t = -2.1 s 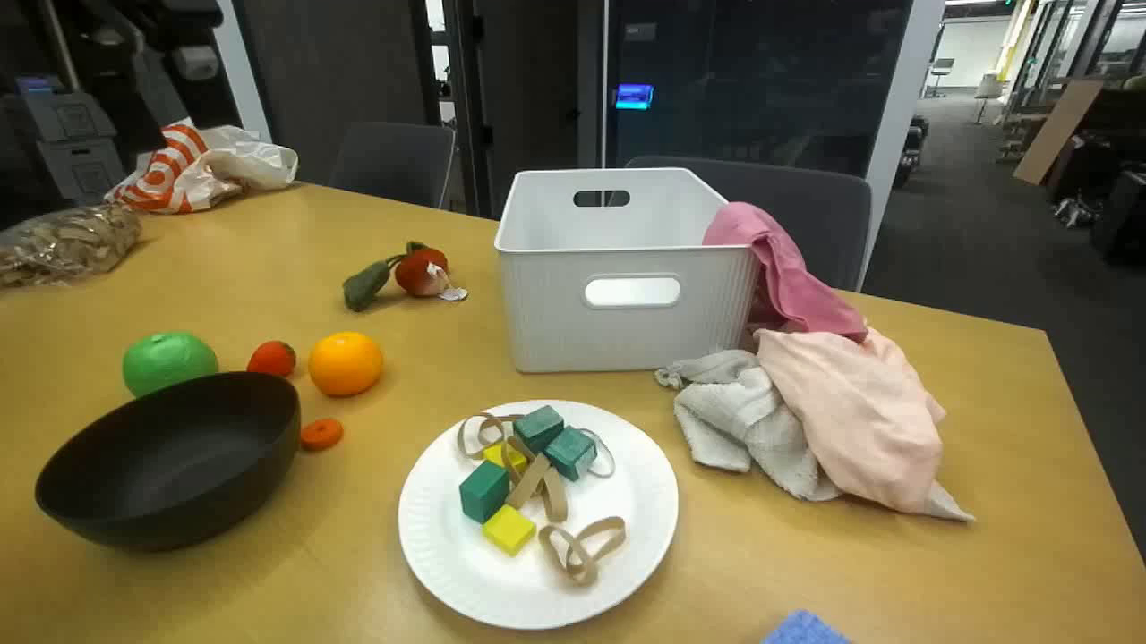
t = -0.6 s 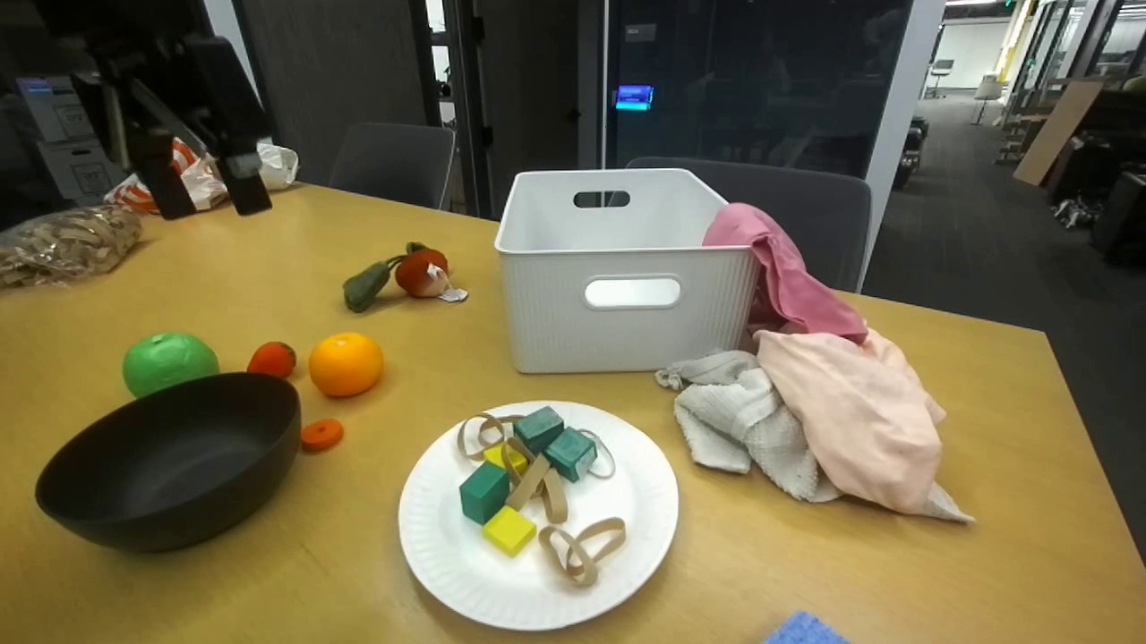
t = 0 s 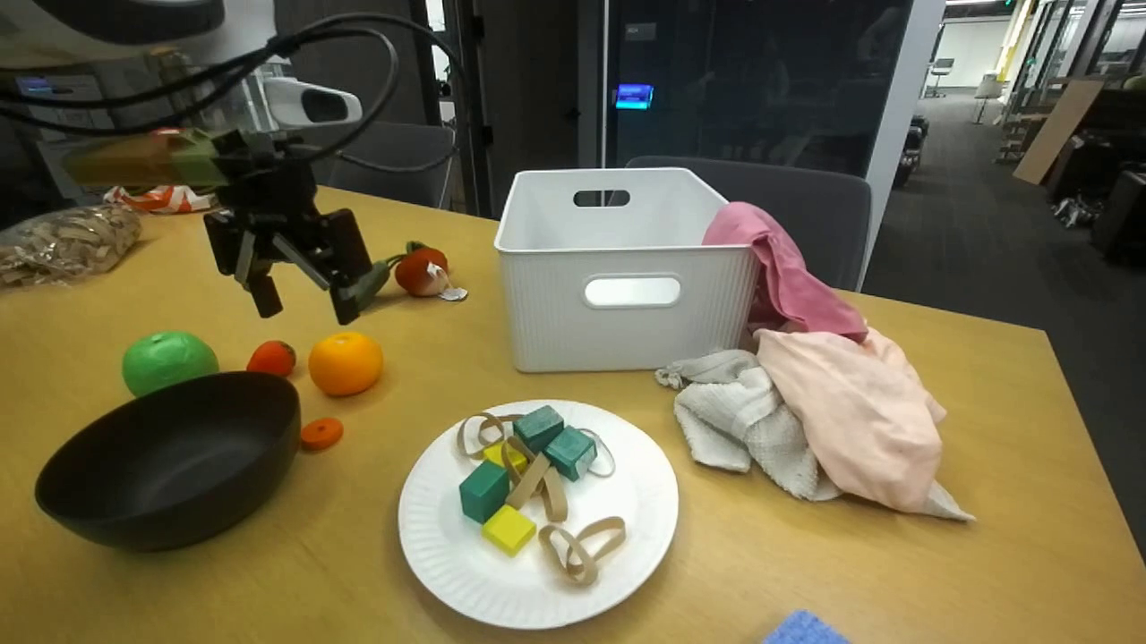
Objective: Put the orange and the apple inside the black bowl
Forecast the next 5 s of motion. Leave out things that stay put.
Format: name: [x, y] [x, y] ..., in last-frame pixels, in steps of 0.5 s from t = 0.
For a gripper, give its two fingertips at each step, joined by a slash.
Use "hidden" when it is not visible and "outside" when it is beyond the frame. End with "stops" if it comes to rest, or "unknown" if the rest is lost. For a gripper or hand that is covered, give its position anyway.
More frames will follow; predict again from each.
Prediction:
orange: [346, 363] [343, 363] [340, 363] [331, 344] [309, 288] [224, 308] [183, 401] [170, 441] [193, 456] stops
gripper: [349, 323]/[277, 318] [360, 360]/[291, 349] [367, 383]/[310, 376] [332, 376]/[329, 375] [313, 312]/[308, 312] [156, 319]/[151, 319] [158, 435]/[151, 434] [220, 385]/[143, 374] [177, 321]/[82, 311] [167, 336]/[70, 352] [192, 333]/[102, 365]

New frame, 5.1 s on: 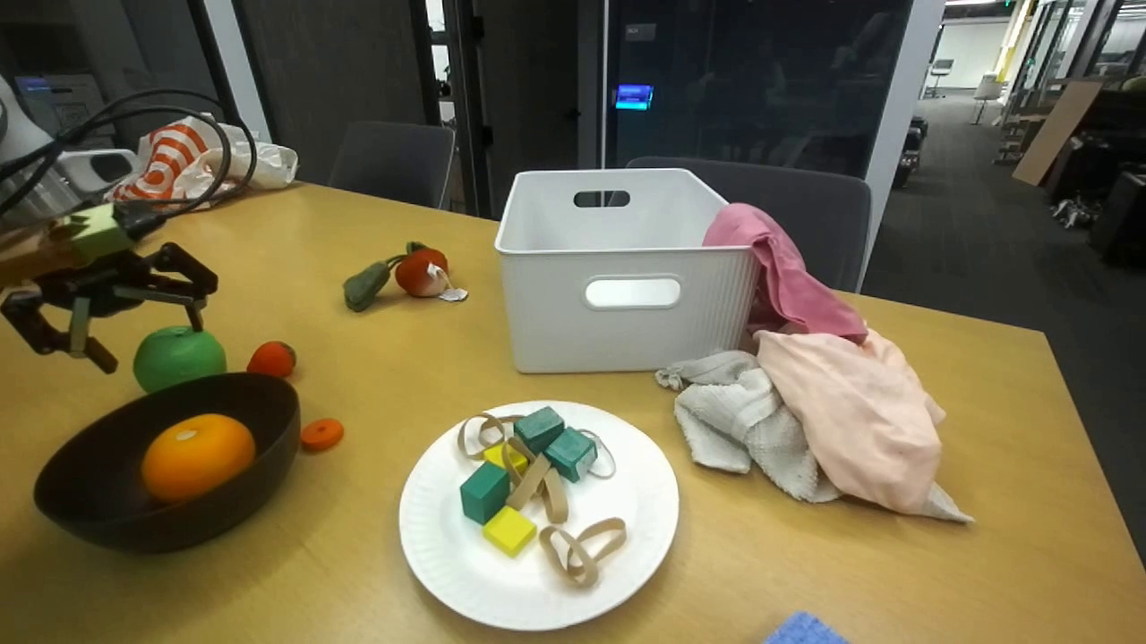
orange: [199, 458] [199, 458] [199, 458] [199, 458] [199, 458] [199, 458] [192, 452] [177, 441] stops
green apple: [179, 361] [208, 358] [217, 346] [233, 274] [261, 308] [229, 366] [199, 427] [198, 466] stops
small red strawberry: [270, 361] [275, 361] [292, 353] stops
gripper: [202, 333]/[114, 366] [250, 353]/[189, 386] [230, 367]/[226, 369] [257, 293]/[248, 295] [290, 331]/[284, 333] [235, 428]/[229, 429] [208, 454]/[176, 453] [230, 400]/[150, 397] [263, 340]/[179, 348] [307, 333]/[229, 343] [323, 351]/[245, 357]

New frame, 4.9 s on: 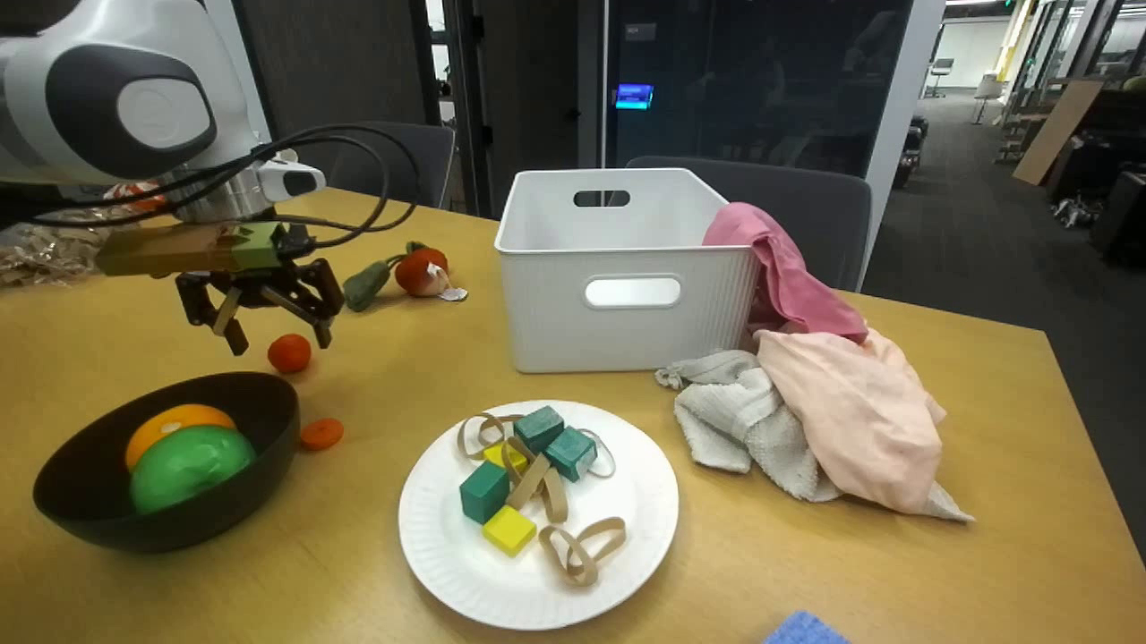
gripper: [322, 346]/[245, 353] [310, 368]/[255, 370] [288, 374]/[282, 374] [294, 372]/[288, 373] [308, 375]/[306, 375] [321, 374]/[302, 377] [312, 375]/[309, 375] [307, 369]/[304, 369] [302, 342]/[298, 343] [307, 295]/[246, 304] [250, 241]/[184, 247]

